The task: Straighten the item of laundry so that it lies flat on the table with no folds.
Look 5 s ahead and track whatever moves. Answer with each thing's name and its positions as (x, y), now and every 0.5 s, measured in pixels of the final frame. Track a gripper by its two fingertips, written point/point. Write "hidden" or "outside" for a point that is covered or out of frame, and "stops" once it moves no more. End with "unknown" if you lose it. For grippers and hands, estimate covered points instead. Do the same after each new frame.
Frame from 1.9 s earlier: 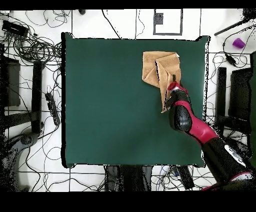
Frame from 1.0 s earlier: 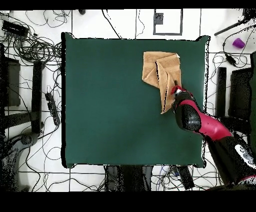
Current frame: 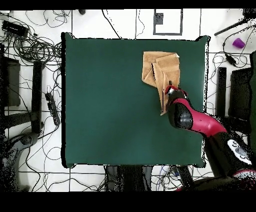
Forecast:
tan towel: (163, 76) (162, 76) (162, 76) (162, 76) (162, 76) (161, 76) (161, 76) (157, 73) (155, 72) (156, 73) (157, 74)
gripper: (172, 81)/(179, 84) (167, 79)/(173, 82) (168, 79)/(175, 82) (168, 79)/(175, 82) (167, 79)/(174, 81) (167, 79)/(173, 81) (164, 78)/(170, 81) (157, 75)/(164, 77) (152, 74)/(159, 76) (170, 82)/(176, 84) (172, 87)/(178, 86)

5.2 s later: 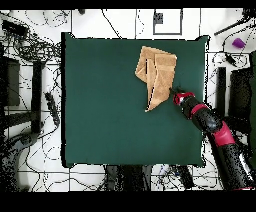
gripper: (172, 87)/(178, 87) (171, 90)/(177, 89) (157, 73)/(165, 72) (143, 58)/(151, 58) (150, 56)/(158, 56) (160, 59)/(167, 60) (159, 56)/(166, 57) (158, 57)/(166, 57) (152, 57)/(159, 58) (142, 56)/(149, 56) (146, 57)/(153, 58)

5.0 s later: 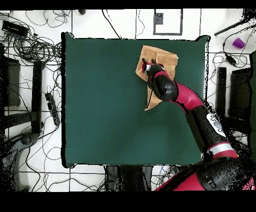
gripper: (146, 57)/(153, 58) (146, 57)/(153, 58) (146, 57)/(153, 58) (148, 58)/(155, 58) (151, 59)/(158, 59) (151, 59)/(158, 60) (156, 60)/(156, 60) (156, 61)/(156, 61) (149, 64)/(149, 64) (146, 64)/(146, 64) (145, 65)/(145, 65)

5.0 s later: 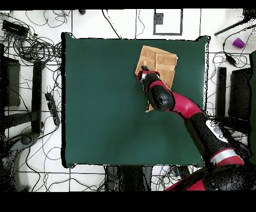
tan towel: (156, 74) (156, 74) (157, 74) (157, 74) (158, 74) (160, 74) (163, 74) (165, 73) stops
gripper: (145, 65)/(145, 65) (147, 66)/(147, 66) (151, 68)/(151, 68) (155, 68)/(155, 68) (161, 69)/(161, 69) (170, 72)/(170, 72) (180, 79)/(180, 79) (192, 91)/(192, 91) (203, 99)/(203, 99) (207, 110)/(207, 110) (200, 113)/(200, 113)

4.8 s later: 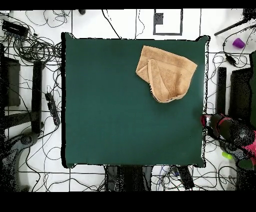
tan towel: (166, 73) (166, 73) (166, 73) (166, 73) (167, 73) (167, 73) (167, 73) (166, 73) (166, 74) (165, 77) (165, 85)
gripper: (204, 114)/(204, 114) (195, 103)/(195, 103) (176, 88)/(176, 88) (160, 74)/(160, 74) (164, 75)/(164, 75) (167, 76)/(167, 76) (167, 76)/(167, 76) (166, 76)/(166, 76) (165, 76)/(165, 76) (165, 79)/(165, 79) (163, 90)/(163, 90)

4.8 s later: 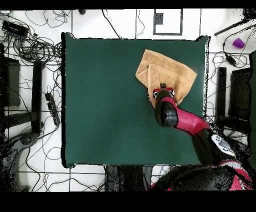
tan towel: (165, 80) (166, 92) (166, 95) (166, 96) (165, 94) (165, 93) (163, 87) (162, 77) (160, 67) (160, 64) (160, 64)
gripper: (164, 85)/(164, 85) (163, 98)/(163, 98) (161, 106)/(161, 106) (161, 102)/(161, 102) (161, 100)/(161, 100) (161, 98)/(161, 98) (159, 92)/(159, 92) (158, 81)/(158, 81) (157, 69)/(157, 69) (158, 69)/(158, 69) (159, 77)/(159, 77)

